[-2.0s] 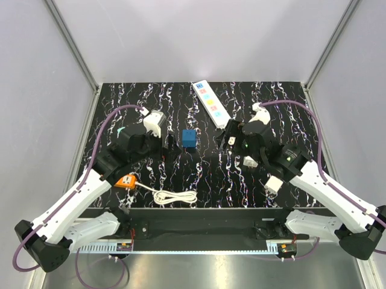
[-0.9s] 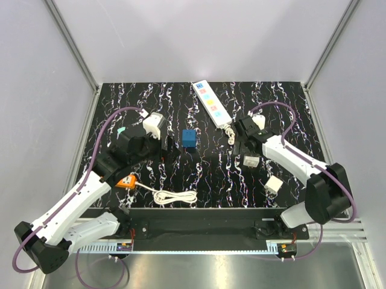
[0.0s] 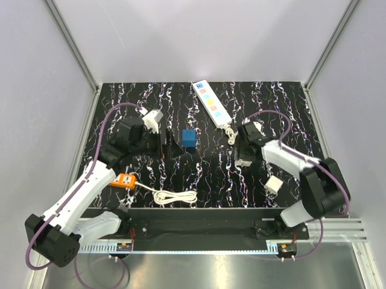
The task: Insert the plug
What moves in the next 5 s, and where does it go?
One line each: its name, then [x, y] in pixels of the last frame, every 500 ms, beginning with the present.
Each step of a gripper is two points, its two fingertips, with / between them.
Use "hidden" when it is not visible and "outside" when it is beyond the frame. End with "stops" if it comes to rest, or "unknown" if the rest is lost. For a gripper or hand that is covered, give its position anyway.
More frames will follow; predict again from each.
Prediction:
white cube plug: [244, 160] [218, 157] [211, 165] [210, 166] [210, 165] [211, 155] [210, 154] [209, 156] [207, 158] [191, 145] [182, 133]
robot's left gripper: [167, 150]/[183, 152] [182, 146]/[194, 147] [198, 159]/[211, 159] [206, 165]/[217, 164] [210, 169]/[218, 167] [207, 156]/[212, 152] [206, 160]/[212, 155] [206, 162]/[212, 156] [209, 164]/[214, 159] [187, 143]/[196, 142] [167, 118]/[180, 122]
robot's right gripper: [237, 158]/[250, 159] [215, 161]/[226, 155] [209, 170]/[218, 162] [208, 170]/[218, 162] [209, 173]/[220, 164] [210, 169]/[223, 158] [207, 166]/[219, 153] [205, 167]/[214, 155] [206, 170]/[215, 158] [215, 165]/[228, 158] [226, 139]/[241, 138]

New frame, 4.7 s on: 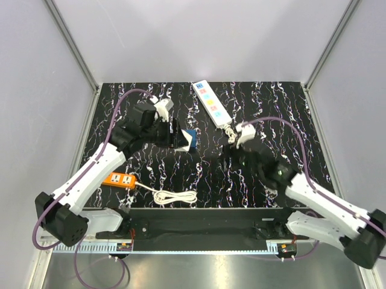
white power strip with coloured sockets: [212, 104] [212, 104] [212, 104] [217, 113] [220, 118] [219, 119] [219, 119] [220, 132] [222, 153] [223, 155] [224, 157]
white cube plug: [183, 140] [182, 126] [182, 121] [179, 122] [181, 120] [179, 127] [176, 136] [179, 138] [185, 135] [191, 131] [202, 133]
robot's left gripper: [176, 141]/[187, 142] [169, 109]/[182, 116] [174, 123]/[185, 131] [174, 119]/[184, 128] [178, 117]/[188, 126] [166, 125]/[177, 134] [169, 135]/[180, 142] [169, 135]/[180, 143] [179, 130]/[189, 138] [187, 123]/[194, 134] [201, 131]/[205, 141]
robot's right gripper: [218, 158]/[234, 154] [221, 135]/[234, 134] [224, 136]/[234, 133] [240, 149]/[240, 149] [239, 157]/[256, 158] [221, 127]/[239, 122] [218, 135]/[234, 128] [224, 148]/[237, 142] [222, 172]/[237, 164] [222, 160]/[241, 152] [230, 152]/[251, 150]

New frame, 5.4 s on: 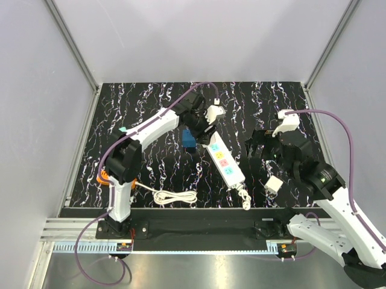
robot's left gripper: [204, 133]/[209, 143] [209, 135]/[214, 144] [208, 135]/[213, 144] [206, 131]/[211, 140] [207, 132]/[212, 141] [208, 133]/[213, 143] [210, 134]/[215, 143] [211, 135]/[217, 144] [210, 136]/[217, 144] [206, 136]/[216, 149] [198, 126]/[212, 138]
robot's right gripper: [245, 142]/[267, 141] [244, 142]/[267, 141] [245, 143]/[268, 141] [245, 143]/[268, 141] [245, 144]/[267, 142] [244, 144]/[267, 142] [246, 144]/[269, 142] [247, 145]/[270, 143] [247, 146]/[270, 144] [247, 146]/[270, 145] [241, 153]/[263, 152]

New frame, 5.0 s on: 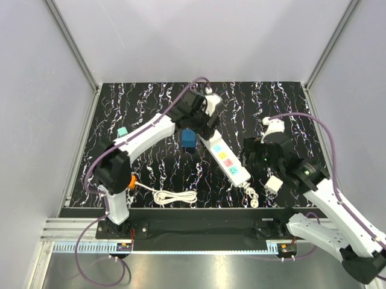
white power strip with coloured sockets: [226, 158] [226, 158] [224, 155] [220, 147] [218, 143] stops
white cube plug: [212, 136] [212, 136] [211, 134] [208, 126] [206, 123] stops
blue cube plug: [189, 138] [189, 138] [189, 138] [189, 138] [189, 138] [190, 138] [191, 139] [192, 140] [192, 141] [194, 147] [198, 165]
robot's left gripper: [197, 123]/[212, 135] [168, 115]/[186, 119] [170, 125]/[186, 128] [176, 129]/[189, 131] [180, 133]/[193, 136] [185, 134]/[196, 135] [179, 137]/[194, 141] [185, 141]/[200, 146] [185, 139]/[198, 145] [183, 145]/[193, 150] [199, 177]/[196, 187]
robot's right gripper: [240, 155]/[262, 153] [226, 170]/[246, 167] [225, 168]/[242, 164] [218, 154]/[234, 150] [217, 147]/[235, 143] [219, 150]/[238, 147] [221, 149]/[240, 146] [222, 153]/[240, 149] [222, 154]/[240, 149] [217, 159]/[234, 154] [221, 181]/[226, 168]

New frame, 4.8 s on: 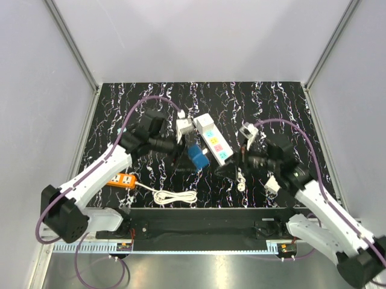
blue cube plug: [198, 157] [200, 181] [204, 171] [196, 156] [193, 140] [194, 137] [194, 137] [197, 140] [199, 141] [201, 140] [206, 130]
robot's left gripper: [194, 158]/[197, 167] [200, 181]/[196, 191] [202, 170]/[202, 181] [189, 151]/[196, 164] [182, 136]/[192, 146] [185, 134]/[193, 142] [184, 133]/[193, 141] [189, 136]/[196, 144] [190, 137]/[198, 145] [191, 136]/[202, 148] [182, 136]/[200, 155]
robot's right gripper: [216, 171]/[225, 161] [220, 184]/[224, 170] [216, 171]/[222, 162] [213, 145]/[222, 149] [205, 133]/[214, 144] [202, 133]/[212, 144] [206, 126]/[215, 136] [200, 128]/[209, 138] [197, 135]/[207, 144] [198, 140]/[206, 145] [205, 129]/[213, 131]

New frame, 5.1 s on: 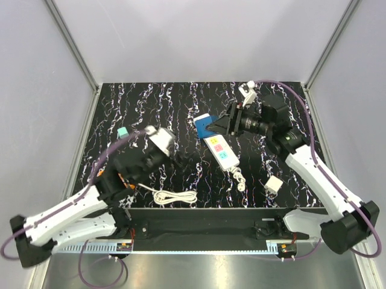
blue cube plug: [207, 127] [209, 132] [209, 134] [209, 136] [209, 136] [209, 136] [209, 137] [209, 138] [210, 137] [215, 146] [218, 149]
robot's left gripper: [177, 135]/[195, 152] [194, 133]/[196, 143] [200, 128]/[197, 136] [201, 127]/[201, 136] [206, 129]/[205, 135] [209, 130]/[205, 135] [210, 133]/[209, 138] [203, 131]/[211, 136] [209, 132]/[219, 139] [213, 141]/[222, 149] [216, 144]/[225, 152]
robot's right gripper: [207, 128]/[214, 128] [211, 137]/[213, 130] [214, 139]/[212, 131] [213, 141]/[211, 134] [213, 140]/[211, 133] [212, 140]/[211, 133] [213, 142]/[213, 135] [237, 144]/[248, 140] [260, 142]/[277, 146] [267, 143]/[285, 147] [268, 144]/[286, 147]

